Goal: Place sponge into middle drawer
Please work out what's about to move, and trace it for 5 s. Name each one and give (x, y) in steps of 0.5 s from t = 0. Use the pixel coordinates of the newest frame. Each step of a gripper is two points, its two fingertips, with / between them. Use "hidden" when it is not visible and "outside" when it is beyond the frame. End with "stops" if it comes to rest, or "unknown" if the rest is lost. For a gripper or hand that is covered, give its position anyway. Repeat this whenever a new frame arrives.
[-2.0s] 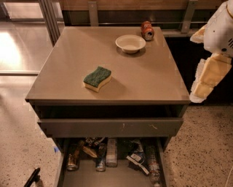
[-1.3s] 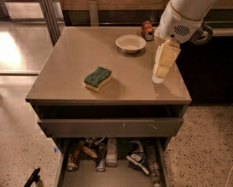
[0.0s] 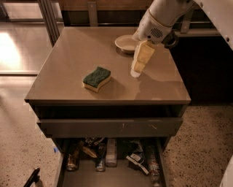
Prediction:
robot gripper: (135, 75)/(133, 37) (128, 81)/(124, 47) (126, 85)/(123, 52) (123, 89)/(122, 57) (118, 90)/(118, 59) (112, 91)/(112, 61) (107, 92)/(107, 63) (103, 93)/(104, 65) (100, 94)/(101, 66) (99, 94)/(101, 67) (98, 93)/(100, 71)

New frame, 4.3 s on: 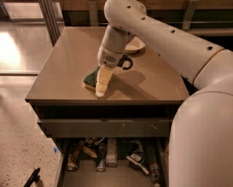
green and yellow sponge: (97, 79) (97, 79) (96, 80) (95, 80) (95, 80) (96, 78) (97, 76) (106, 84) (114, 95) (121, 105) (130, 123)
robot gripper: (100, 95)/(101, 67) (99, 93)/(100, 70) (98, 91)/(99, 75) (98, 90)/(99, 76) (98, 90)/(99, 76) (99, 88)/(100, 73) (102, 87)/(102, 71) (112, 100)/(111, 76) (120, 111)/(119, 86) (127, 122)/(125, 95) (136, 140)/(133, 112)

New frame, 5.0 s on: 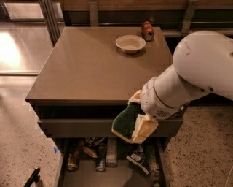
green and yellow sponge: (130, 123) (133, 137) (132, 143) (131, 148) (130, 163) (128, 170) (129, 172) (129, 175) (130, 178) (130, 182) (129, 184)
robot gripper: (136, 140)/(133, 112) (139, 153)/(136, 126) (137, 159)/(135, 133) (136, 164)/(134, 138) (134, 178)/(132, 154) (133, 184)/(130, 160) (133, 186)/(130, 163) (134, 186)/(130, 166) (135, 186)/(131, 169) (135, 186)/(130, 173) (135, 186)/(129, 176)

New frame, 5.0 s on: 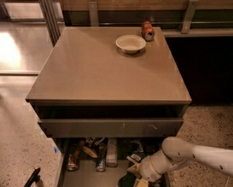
robot gripper: (135, 186)/(129, 176) (134, 186)/(129, 177) (134, 186)/(129, 178) (133, 186)/(129, 179) (135, 186)/(130, 180) (134, 186)/(130, 181) (133, 186)/(129, 181) (133, 186)/(129, 181) (133, 186)/(129, 181) (133, 186)/(129, 180) (133, 186)/(129, 178)

